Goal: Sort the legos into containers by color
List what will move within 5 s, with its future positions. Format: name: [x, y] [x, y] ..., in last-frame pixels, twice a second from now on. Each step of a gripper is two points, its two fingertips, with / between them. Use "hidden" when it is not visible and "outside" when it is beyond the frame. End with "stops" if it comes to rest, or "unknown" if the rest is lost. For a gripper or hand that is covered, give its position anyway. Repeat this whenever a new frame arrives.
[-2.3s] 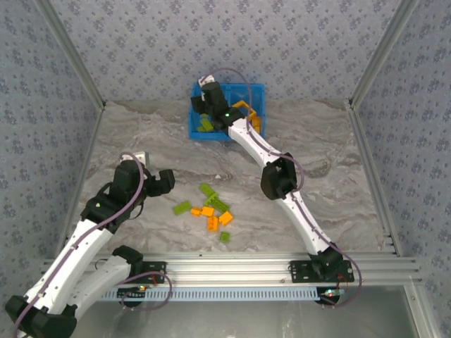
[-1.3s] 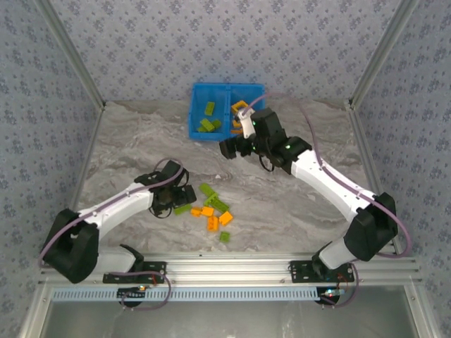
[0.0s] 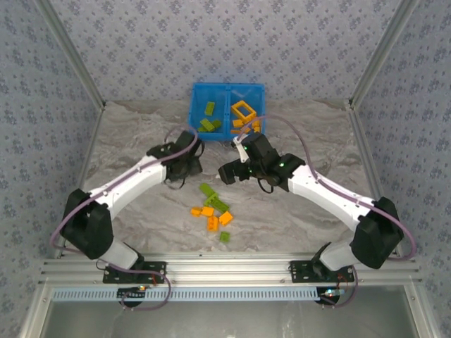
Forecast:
long green lego brick: [219, 205] [219, 205] [219, 205] [219, 205] [219, 205] [214, 180] [208, 148] [204, 129] hidden [202, 125] [202, 125]
robot's left gripper: [179, 173]/[193, 168] [192, 104]/[206, 100] [199, 103]/[214, 99] [190, 96]/[211, 88] [159, 143]/[185, 138] [155, 169]/[181, 166] [154, 162]/[179, 158] [147, 165]/[171, 161] [146, 172]/[169, 167] [158, 190]/[181, 182] [181, 216]/[200, 211]
robot's right gripper: [224, 171]/[246, 161] [234, 167]/[258, 159] [237, 168]/[262, 161] [234, 172]/[259, 165] [218, 206]/[235, 192] [217, 207]/[225, 199] [218, 177]/[224, 173] [203, 114]/[210, 112] [199, 116]/[212, 111] [204, 109]/[223, 101] [226, 148]/[248, 141]

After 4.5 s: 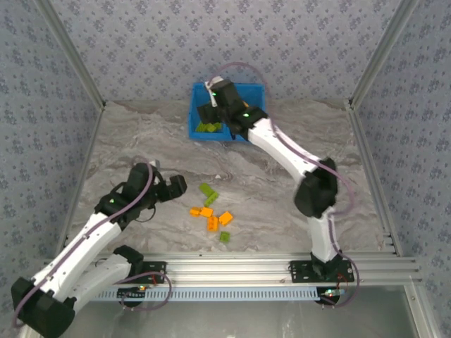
small orange lego brick: [195, 211] hidden hidden hidden hidden hidden hidden [247, 125] stops
orange square lego brick: [225, 218] [225, 218] [225, 218] [225, 218] [225, 218] [225, 218] [225, 218] [225, 218] hidden hidden [242, 146]
robot's left gripper: [159, 191]/[182, 183] [182, 216]/[200, 212] [186, 213]/[199, 211] [188, 209]/[196, 208] [226, 118]/[234, 119] [240, 109]/[247, 111] [242, 115]/[252, 118] [238, 106]/[252, 110] [193, 155]/[215, 161] [178, 164]/[203, 170] [177, 162]/[202, 168]
robot's right gripper: [204, 109]/[224, 101] [226, 148]/[248, 141] [225, 151]/[247, 145] [225, 152]/[246, 146] [257, 153]/[284, 152] [279, 170]/[306, 172] [280, 170]/[307, 172] [250, 187]/[274, 181] [221, 225]/[238, 208] [223, 219]/[229, 212] [244, 139]/[254, 136]

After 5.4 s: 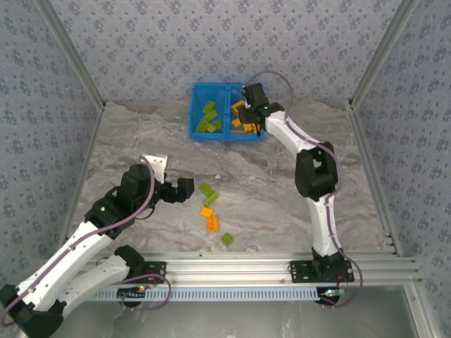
orange square lego brick: [241, 106] hidden [240, 125] [240, 125] [240, 125] hidden hidden hidden [247, 126] stops
orange studded lego brick: [212, 223] [212, 223] hidden [212, 223] hidden hidden hidden hidden [239, 127] stops
robot's left gripper: [167, 175]/[191, 179] [171, 189]/[194, 191] [195, 221]/[219, 224] [207, 224]/[220, 225] [214, 211]/[222, 211] [237, 122]/[245, 123] [246, 114]/[253, 115] [245, 114]/[258, 117] [205, 97]/[228, 104] [154, 164]/[180, 169] [152, 170]/[179, 173]
robot's right gripper: [244, 113]/[253, 112] [235, 115]/[249, 115] [240, 109]/[262, 109] [246, 136]/[270, 135] [245, 136]/[269, 134] [270, 155]/[297, 155] [276, 160]/[304, 161] [275, 162]/[301, 162] [230, 195]/[251, 181] [202, 219]/[215, 203] [204, 218]/[209, 209]

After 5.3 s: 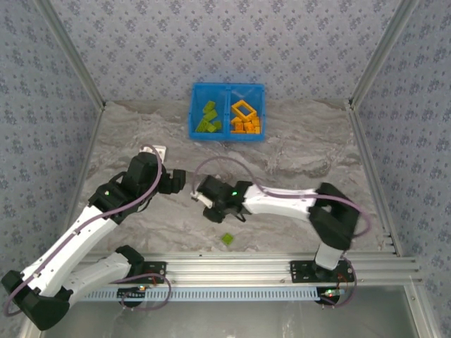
orange square lego brick: hidden [237, 101] hidden [245, 113] hidden [245, 113] stops
narrow green lego brick: hidden [214, 204] [214, 204] [214, 204] hidden [220, 212] [219, 212] hidden hidden [217, 113] hidden
robot's left gripper: [153, 170]/[180, 173] [167, 168]/[193, 172] [169, 174]/[194, 178] [176, 178]/[201, 181] [205, 197]/[225, 207] [219, 205]/[228, 212] [220, 199]/[225, 203] [209, 118]/[216, 120] [212, 96]/[218, 96] [214, 101]/[228, 102] [219, 120]/[237, 128]
robot's right gripper: [210, 212]/[213, 207] [233, 115]/[240, 113] [242, 101]/[249, 100] [237, 97]/[250, 94] [243, 113]/[264, 105] [251, 146]/[272, 137] [257, 145]/[281, 138] [269, 148]/[294, 144] [270, 151]/[295, 148] [271, 153]/[297, 151] [265, 152]/[290, 150]

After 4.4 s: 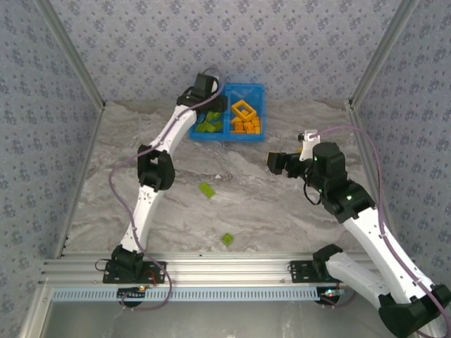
robot's left gripper: [210, 102]/[223, 102] [222, 108]/[240, 114] [202, 164]/[220, 170] [196, 190]/[212, 187] [200, 190]/[206, 188] [207, 136]/[214, 136] [206, 93]/[212, 93] [208, 97]/[220, 98] [212, 92]/[229, 98] [213, 200]/[225, 211] [221, 231]/[238, 248]
robot's right gripper: [271, 153]/[297, 151] [267, 152]/[292, 151] [261, 154]/[285, 152] [261, 154]/[285, 152] [262, 155]/[286, 153] [262, 155]/[286, 153] [262, 156]/[286, 155] [262, 158]/[285, 158] [257, 159]/[281, 159] stops

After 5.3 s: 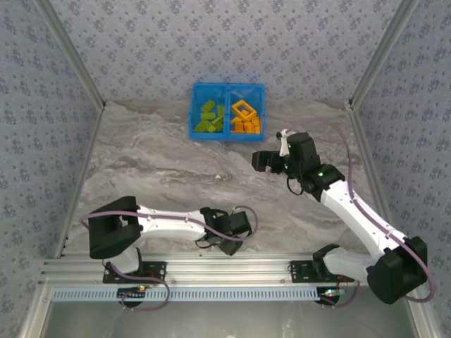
robot's left gripper: [222, 234]/[233, 244] [223, 235]/[229, 240] [217, 173]/[224, 177] [209, 112]/[216, 114] [209, 102]/[217, 103] [210, 99]/[220, 101] [188, 97]/[206, 101] [142, 151]/[170, 153] [122, 165]/[150, 162] [117, 176]/[144, 172] [123, 164]/[147, 160]
robot's right gripper: [255, 156]/[279, 156] [255, 156]/[279, 156] [257, 155]/[281, 155] [263, 158]/[287, 158] [264, 159]/[288, 159] [264, 158]/[288, 158] [285, 155]/[311, 160] [305, 155]/[330, 162] [304, 140]/[330, 144] [306, 165]/[330, 168] [301, 162]/[324, 163]

